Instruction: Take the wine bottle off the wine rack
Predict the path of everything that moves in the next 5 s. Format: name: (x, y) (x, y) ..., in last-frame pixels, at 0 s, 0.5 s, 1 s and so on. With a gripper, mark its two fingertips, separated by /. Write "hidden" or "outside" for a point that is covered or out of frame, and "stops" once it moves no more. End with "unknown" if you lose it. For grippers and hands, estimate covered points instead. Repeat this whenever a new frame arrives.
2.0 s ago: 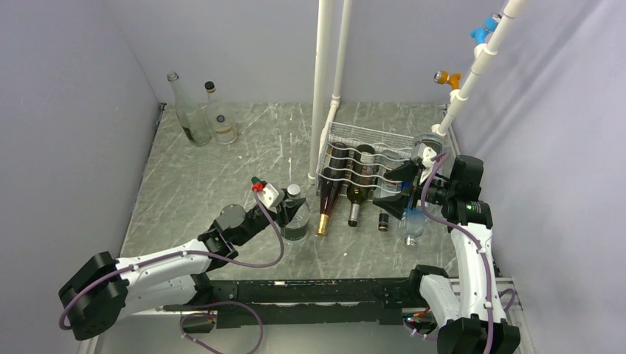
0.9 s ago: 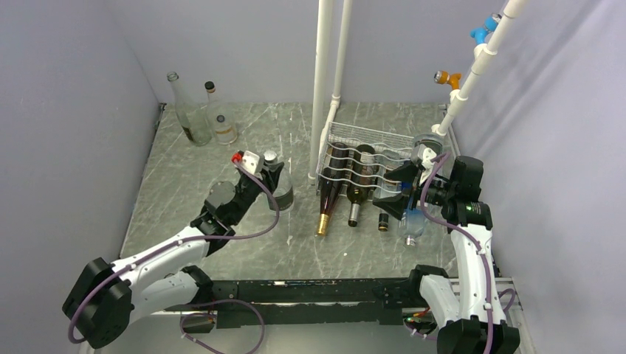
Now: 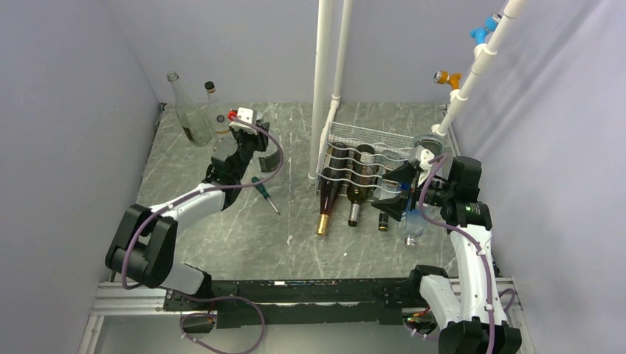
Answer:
clear glass bottle with dark green label: (268, 149) (263, 134) (259, 126) (255, 123) stops
robot's left gripper: (259, 120)/(268, 122) (254, 108)/(263, 110) (251, 99)/(259, 101) (246, 96)/(255, 98) (246, 96)/(255, 98) (238, 80)/(259, 85) (231, 72)/(259, 79) (225, 68)/(255, 76) (230, 83)/(256, 92) (241, 128)/(264, 142) (260, 154)/(280, 177)

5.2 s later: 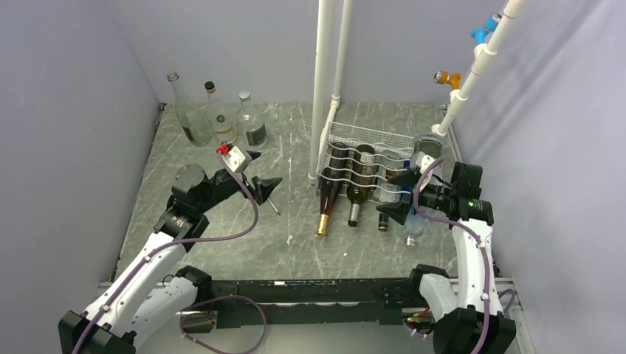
robot's right gripper: (377, 206)/(388, 181) (377, 207)/(388, 181) (377, 207)/(388, 182) (377, 208)/(387, 182) (379, 208)/(389, 182) (381, 207)/(392, 182) (388, 196)/(404, 172) (395, 185)/(417, 175) (410, 176)/(437, 182) (412, 181)/(435, 193) (411, 185)/(427, 195)

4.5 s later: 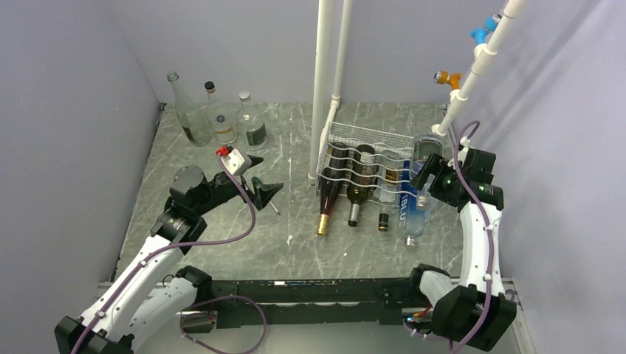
clear glass bottle with dark red-edged label: (425, 164) (425, 164) (425, 164) (425, 164) (424, 165) (416, 164) (406, 163) (395, 164) (381, 168) (360, 178) (345, 187)
robot's right gripper: (411, 182)/(434, 194) (410, 185)/(427, 195) (411, 186)/(423, 195) (410, 188)/(417, 193) (412, 187)/(418, 193) (405, 185)/(409, 191) (403, 178)/(406, 184) (398, 180)/(400, 185) (381, 192)/(384, 196) (368, 204)/(372, 206) (362, 214)/(367, 213)

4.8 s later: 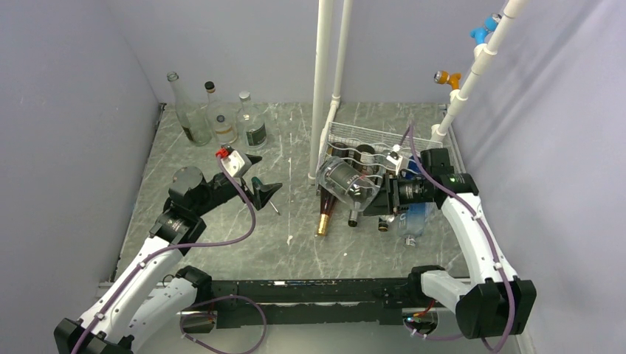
clear glass bottle with dark red-edged label: (349, 186) (336, 191) (324, 196) (313, 203) (304, 211) (294, 219) hidden hidden hidden hidden hidden
robot's left gripper: (262, 159)/(281, 183) (261, 160)/(280, 185) (257, 171)/(275, 198) (249, 180)/(269, 203) (252, 198)/(271, 212) (245, 203)/(265, 201) (240, 213)/(260, 203) (237, 217)/(257, 205) stops
robot's right gripper: (364, 212)/(369, 212) (356, 216)/(361, 213) (346, 216)/(351, 212) (336, 220)/(341, 212) (333, 221)/(334, 211) (328, 217)/(324, 206) (318, 207)/(310, 199) (314, 203)/(305, 197) (311, 201)/(298, 192) (306, 200)/(284, 185) (305, 205)/(280, 183)

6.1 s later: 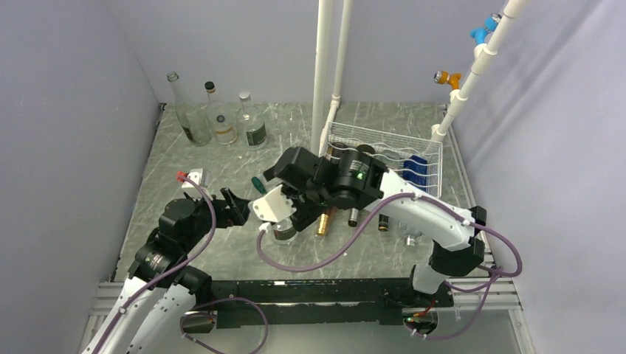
clear glass bottle with dark red-edged label: (283, 216) (283, 216) (283, 216) (283, 216) (283, 216) (283, 216) (283, 216) (282, 215) (283, 212) (286, 204) (286, 187)
robot's left gripper: (228, 202)/(252, 201) (231, 197)/(255, 203) (243, 188)/(264, 204) (258, 185)/(275, 210) (270, 189)/(286, 215) (277, 189)/(292, 215) (278, 187)/(293, 210) (280, 188)/(291, 204) (286, 192)/(291, 201) (290, 183)/(295, 191) (287, 163)/(294, 168)
robot's right gripper: (310, 197)/(292, 164) (345, 185)/(342, 147) (360, 189)/(370, 160) (365, 192)/(373, 171) stops

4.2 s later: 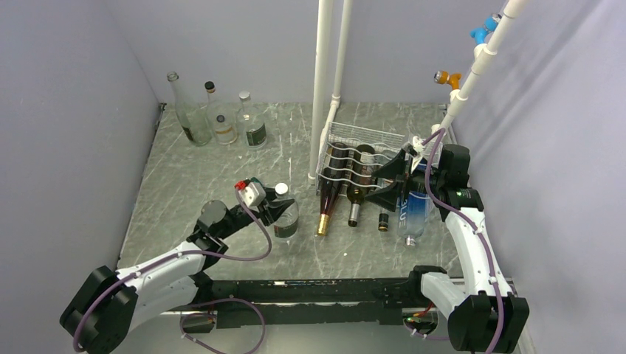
clear glass bottle with dark red-edged label: (285, 212) (288, 196) (284, 179) (283, 164) (283, 149) (282, 138) stops
robot's left gripper: (288, 191)/(293, 199) (290, 173)/(296, 179) (283, 154)/(290, 159) (278, 132)/(285, 136) (281, 119)/(289, 122) (280, 113)/(288, 117) (281, 107)/(288, 110) (277, 100)/(290, 105) (264, 93)/(288, 102) (247, 118)/(272, 124) (238, 157)/(260, 157)

